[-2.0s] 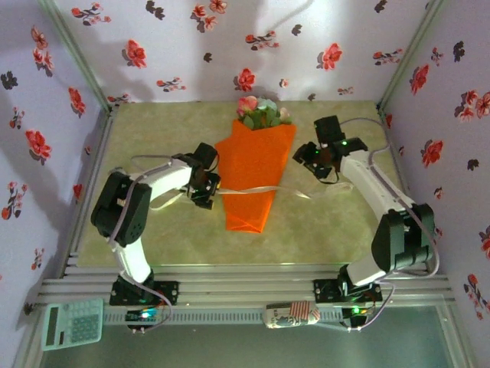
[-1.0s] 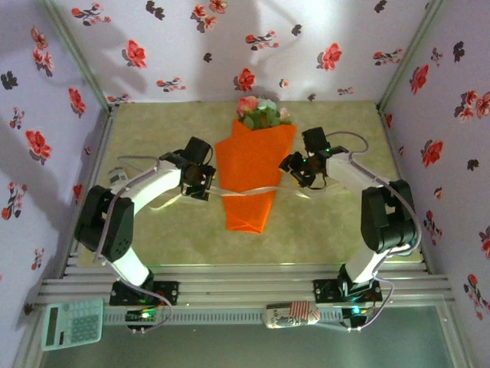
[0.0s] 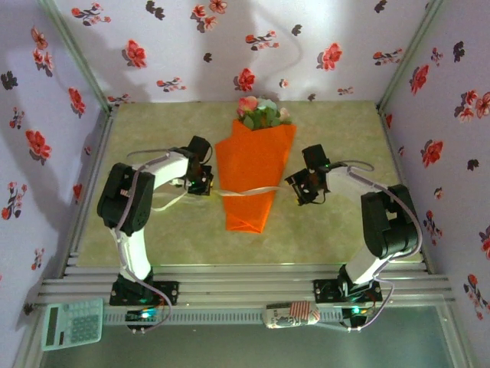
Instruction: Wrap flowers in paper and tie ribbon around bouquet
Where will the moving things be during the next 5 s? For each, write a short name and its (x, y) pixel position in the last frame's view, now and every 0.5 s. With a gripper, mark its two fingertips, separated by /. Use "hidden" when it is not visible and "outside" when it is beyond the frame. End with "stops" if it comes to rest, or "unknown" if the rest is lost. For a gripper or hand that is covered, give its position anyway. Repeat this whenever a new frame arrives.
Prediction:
bouquet in orange paper: (254, 162) (254, 162) (254, 162) (254, 162) (254, 157) (255, 153) (255, 154) (254, 165) (255, 170) stops
cream ribbon: (251, 191) (251, 192) (250, 220) (247, 226) (244, 225) (242, 224) (242, 215) (248, 196) (250, 190) stops
robot's left gripper: (209, 191)/(210, 187) (209, 191)/(209, 191) (211, 219)/(211, 219) (205, 236)/(205, 236) (207, 233)/(207, 233) (209, 226)/(209, 226) (211, 197)/(211, 197) (204, 165)/(204, 165) (190, 172)/(196, 160) (177, 181)/(188, 169) (173, 184)/(185, 173)
robot's right gripper: (288, 186)/(295, 198) (290, 191)/(291, 191) (297, 229)/(297, 229) (273, 201)/(282, 211) (257, 204)/(264, 211) (253, 202)/(254, 203) (255, 184)/(256, 185) (251, 205)/(251, 205) (263, 195)/(275, 206) (326, 176)/(340, 186) (330, 178)/(347, 190)

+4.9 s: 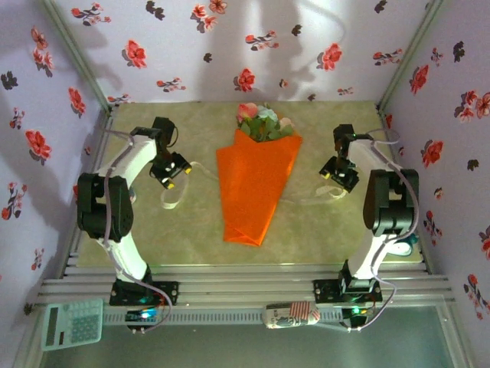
cream ribbon: (251, 191) (251, 191) (248, 186) (232, 176) (238, 181) (251, 189) (257, 186) (273, 177) (281, 182) (281, 180) (280, 176)
robot's left gripper: (173, 184)/(185, 173) (174, 184)/(186, 173) (170, 183)/(182, 173) (165, 190)/(175, 181) (161, 192)/(174, 183) (166, 196)/(172, 192) (170, 146)/(170, 146) (294, 143)/(294, 143) (280, 161)/(294, 154) (225, 172)/(230, 158) (232, 172)/(233, 169)
robot's right gripper: (328, 178)/(343, 189) (325, 188)/(341, 200) (325, 166)/(326, 166) (248, 142)/(248, 142) (289, 164)/(289, 164) (312, 190)/(312, 191) (324, 201)/(325, 202) (323, 204)/(324, 204) (322, 209)/(322, 209) (313, 200)/(313, 200) (309, 191)/(309, 191)

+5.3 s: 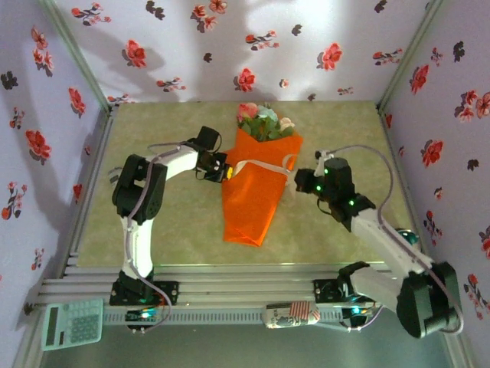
cream ribbon: (276, 172) (276, 170) (275, 168) (273, 168) (272, 173) (271, 183) stops
robot's left gripper: (231, 174)/(231, 174) (225, 176)/(229, 164) (244, 170)/(246, 157) (242, 166)/(242, 166) (248, 174)/(248, 174) (247, 174)/(247, 174) (245, 176)/(245, 176) (246, 173)/(246, 173) (247, 171)/(252, 166) (235, 164)/(250, 156) (223, 186)/(239, 182)
robot's right gripper: (297, 173)/(297, 173) (284, 157)/(285, 157) (280, 156)/(281, 156) (275, 150)/(275, 150) (263, 150)/(263, 151) (254, 176)/(254, 176) (251, 183)/(258, 184) (257, 172)/(266, 173) (264, 169)/(270, 170) (271, 170)/(279, 171) (301, 171)/(308, 177)

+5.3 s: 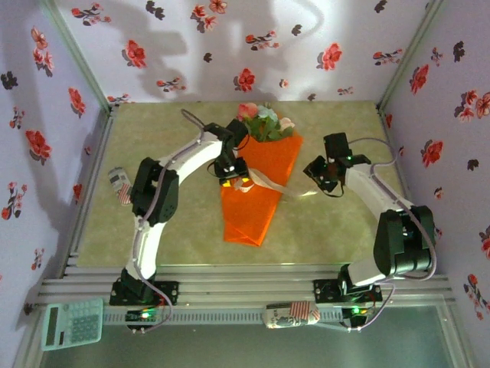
cream ribbon: (270, 184) (270, 184) (269, 183) (266, 184) (263, 184) (260, 185) (260, 185) (260, 185) (258, 181) (256, 177) (259, 181)
robot's left gripper: (231, 184)/(243, 181) (235, 185)/(242, 183) (238, 184)/(238, 184) (225, 175)/(225, 175) (207, 178)/(207, 178) (207, 178)/(207, 178) (207, 178)/(207, 178) (208, 177)/(208, 177) (199, 171)/(199, 171) (183, 168)/(183, 168) (186, 174)/(191, 169)
robot's right gripper: (308, 174)/(314, 181) (305, 185)/(311, 195) (298, 187)/(299, 190) (308, 177)/(308, 178) (304, 175)/(308, 185) (288, 186)/(290, 197) (290, 183)/(289, 194) (288, 187)/(287, 194) (300, 176)/(299, 177) (311, 172)/(311, 173) (313, 175)/(313, 176)

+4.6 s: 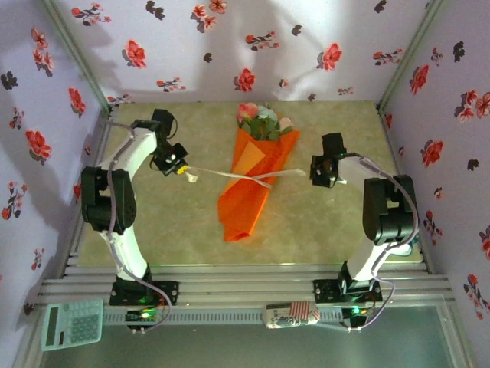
robot's left gripper: (183, 169)/(183, 169) (184, 178)/(192, 170) (211, 183)/(218, 169) (225, 179)/(228, 173) (228, 174)/(228, 174) (228, 175)/(228, 175) (229, 174)/(229, 174) (229, 174)/(229, 174) (230, 174)/(230, 174) (234, 175)/(234, 175) (234, 177)/(234, 177)
robot's right gripper: (312, 174)/(312, 175) (312, 177)/(312, 178) (312, 184)/(312, 184) (311, 184)/(311, 185) (295, 177)/(296, 190) (280, 173)/(282, 185) (270, 182)/(273, 191) (278, 175)/(283, 195) (270, 184)/(272, 204) (280, 173)/(281, 187) (279, 169)/(282, 184)

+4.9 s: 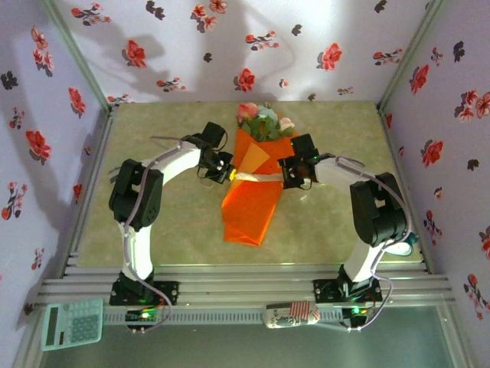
bouquet in orange paper: (257, 172) (257, 172) (257, 172) (257, 172) (255, 170) (259, 166) stops
robot's left gripper: (234, 176)/(234, 176) (233, 179)/(233, 179) (233, 179)/(233, 179) (231, 179)/(231, 179) (218, 166)/(218, 166) (197, 162)/(197, 162) (187, 164)/(187, 164) (177, 165)/(177, 165) (185, 173)/(187, 162) (220, 184)/(223, 166) (232, 185)/(233, 176)
robot's right gripper: (280, 168)/(282, 182) (288, 168)/(291, 184) (285, 176)/(287, 185) (288, 178)/(288, 178) (296, 174)/(297, 174) (325, 181)/(325, 182) (339, 184)/(339, 184) (343, 182)/(343, 183) (338, 185)/(338, 188) (309, 173)/(309, 189) (282, 174)/(280, 185)

